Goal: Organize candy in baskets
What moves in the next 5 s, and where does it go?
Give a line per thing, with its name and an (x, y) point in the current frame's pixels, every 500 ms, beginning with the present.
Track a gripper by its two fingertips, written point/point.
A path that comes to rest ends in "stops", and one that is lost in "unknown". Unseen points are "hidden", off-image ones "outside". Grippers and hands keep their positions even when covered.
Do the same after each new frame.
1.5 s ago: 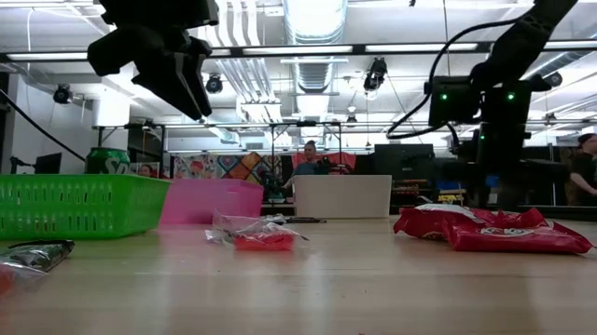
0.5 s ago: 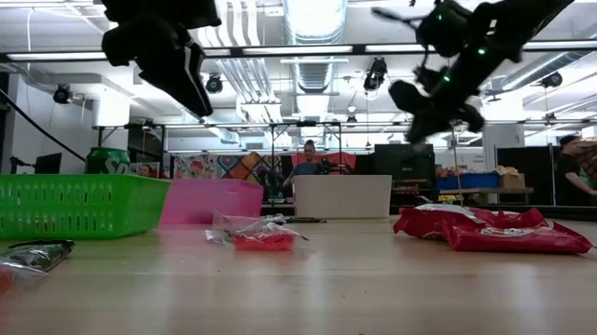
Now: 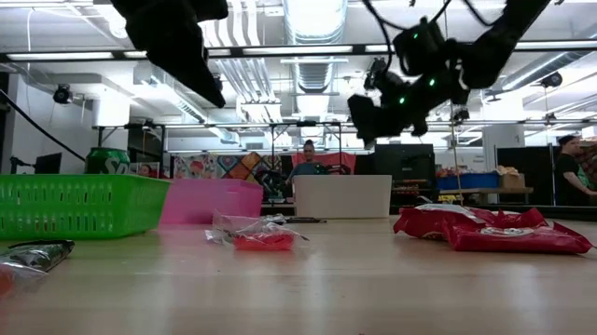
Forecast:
dark candy bar with silver ends: (241, 234) (241, 234) (241, 234) (241, 234) (241, 234) (241, 234) (241, 234) (264, 232) (272, 231) (280, 230) (287, 230)
robot's left gripper: (221, 103)/(220, 102) (227, 99)/(228, 95) (244, 81)/(244, 72) (257, 146)/(258, 144) (259, 186)/(261, 187) (262, 220)/(264, 223) (261, 236)/(263, 238) (271, 223)/(271, 223) (279, 184)/(279, 184) (267, 201)/(267, 201) (253, 228)/(253, 228)
robot's right gripper: (359, 137)/(361, 137) (346, 152)/(359, 153) (346, 126)/(357, 130) (344, 110)/(353, 116) (343, 109)/(352, 116) (345, 113)/(354, 120) (345, 114)/(354, 120) (346, 116)/(354, 123) (352, 121)/(360, 136) (358, 145)/(368, 165) (337, 174)/(350, 194)

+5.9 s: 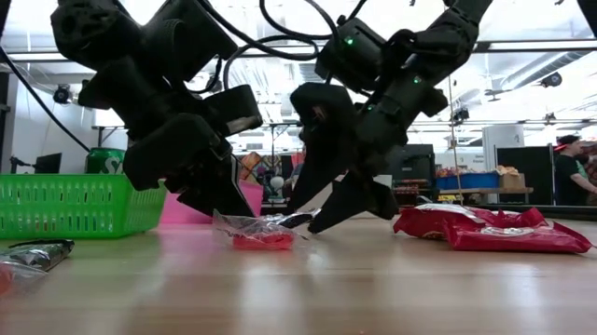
dark candy bar with silver ends: (288, 222) (291, 222) (293, 218) (298, 182) (315, 157) (338, 153) (351, 169) hidden hidden hidden hidden
robot's left gripper: (251, 240)/(251, 240) (256, 237)/(256, 237) (253, 229)/(253, 229) (254, 113)/(254, 113) (222, 41)/(222, 41) (201, 74)/(201, 74) (191, 80)/(191, 80) (186, 95)/(186, 95) (199, 95)/(199, 95) (206, 109)/(206, 109) (241, 109)/(241, 109)
robot's right gripper: (292, 211)/(310, 232) (291, 215)/(298, 224) (291, 213)/(291, 213) (302, 167)/(302, 167) (313, 126)/(313, 126) (346, 139)/(346, 139) (354, 151)/(354, 151) (350, 171)/(351, 171) (336, 148)/(341, 150) (327, 124)/(330, 130) (443, 126)/(447, 133)

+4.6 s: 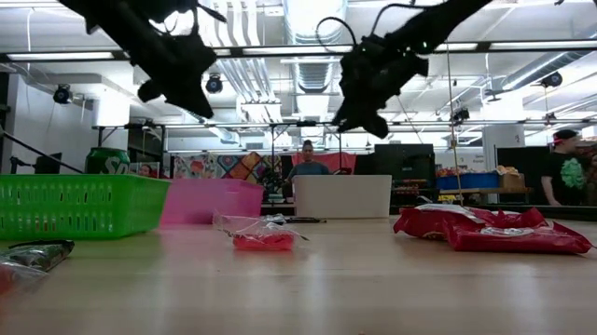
yellow-green candy in clear wrapper: hidden hidden hidden hidden hidden hidden (249, 95) (224, 105) (182, 123) (154, 143) (149, 157)
robot's left gripper: (211, 116)/(211, 116) (243, 107)/(243, 107) (244, 106)/(244, 106) (247, 102)/(247, 102) (248, 97)/(248, 97) (220, 89)/(220, 89) (176, 88)/(176, 88) (169, 64)/(169, 64) (169, 64)/(169, 64) (172, 71)/(172, 71) (174, 75)/(174, 75)
robot's right gripper: (334, 123)/(337, 130) (463, 138)/(465, 141) (524, 181)/(513, 181) (522, 222)/(508, 217) (498, 228)/(495, 227) (431, 199)/(431, 199) (274, 104)/(274, 104) (203, 111)/(204, 111) (160, 129)/(160, 129) (149, 127)/(152, 130) (144, 134)/(151, 139)

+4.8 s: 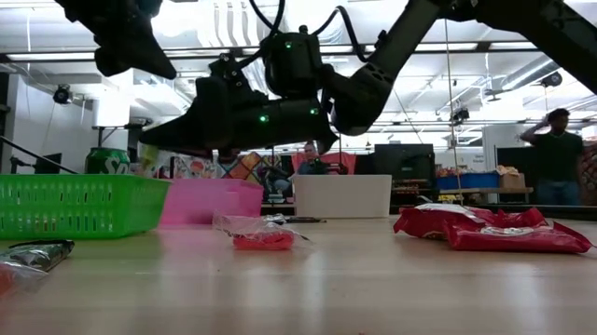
flat dark chocolate bar: (302, 221) (302, 221) (302, 221) (302, 221) (302, 221) (302, 221) (302, 221) (302, 221) (304, 221) (316, 220) (329, 219)
robot's left gripper: (174, 75)/(174, 75) (175, 74)/(175, 74) (182, 73)/(182, 73) (230, 81)/(230, 81) (271, 114)/(271, 114) (306, 161)/(306, 165) (303, 205)/(304, 212) (300, 212)/(301, 219) (301, 228)/(301, 230) (322, 203)/(322, 203) (341, 191)/(341, 191)
robot's right gripper: (146, 137)/(152, 141) (146, 144)/(155, 150) (201, 108)/(203, 114) (317, 82)/(315, 89) (375, 77)/(374, 85) (380, 79)/(378, 87) (381, 81)/(379, 88) (382, 88)/(380, 95) (382, 94)/(380, 100) (378, 118)/(378, 124) (387, 144)/(391, 153)

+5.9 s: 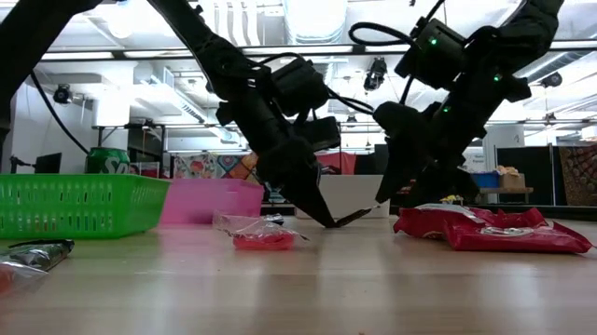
flat dark chocolate bar: (353, 217) (354, 213) (355, 210) (360, 200) (353, 151) (346, 163) hidden hidden hidden hidden hidden
robot's left gripper: (327, 229)/(327, 229) (328, 229)/(328, 229) (328, 229)/(328, 229) (312, 185)/(312, 185) (282, 94)/(282, 94) (249, 101)/(249, 101) (241, 116)/(241, 116) (248, 110)/(248, 110) (276, 148)/(276, 148) (273, 195)/(273, 195) (273, 203)/(280, 206)
robot's right gripper: (381, 204)/(398, 217) (362, 212)/(380, 225) (356, 218)/(361, 223) (364, 201)/(365, 202) (361, 151)/(362, 152) (348, 162)/(349, 163) (340, 181)/(345, 182) (337, 161)/(349, 164) (347, 126)/(357, 132) (353, 111)/(362, 118) (357, 116)/(366, 123)

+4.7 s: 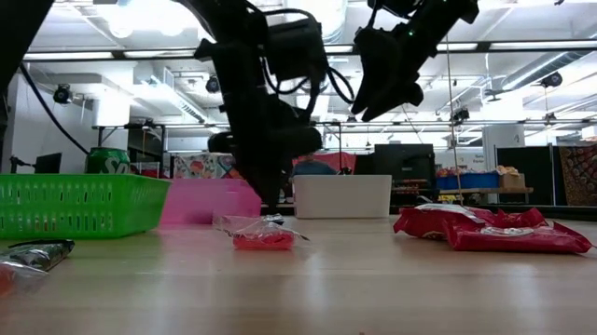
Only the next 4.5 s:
small brown wrapped candy bar: (273, 221) (273, 221) (274, 219) (276, 212) (293, 152) (285, 76) (248, 33) (222, 19) hidden hidden
robot's left gripper: (270, 203)/(272, 203) (271, 200)/(282, 204) (270, 214)/(281, 220) (277, 217)/(277, 217) (300, 151)/(300, 151) (284, 65)/(284, 65) (250, 35)/(250, 35) outside (248, 22)/(248, 22) (254, 55)/(254, 55)
robot's right gripper: (355, 114)/(363, 121) (357, 116)/(366, 123) (357, 116)/(366, 123) (358, 116)/(366, 123) (360, 121)/(367, 127) (354, 125)/(358, 129) (334, 105)/(339, 106) (358, 112)/(366, 115) (369, 122)/(377, 126) (377, 126)/(383, 129)

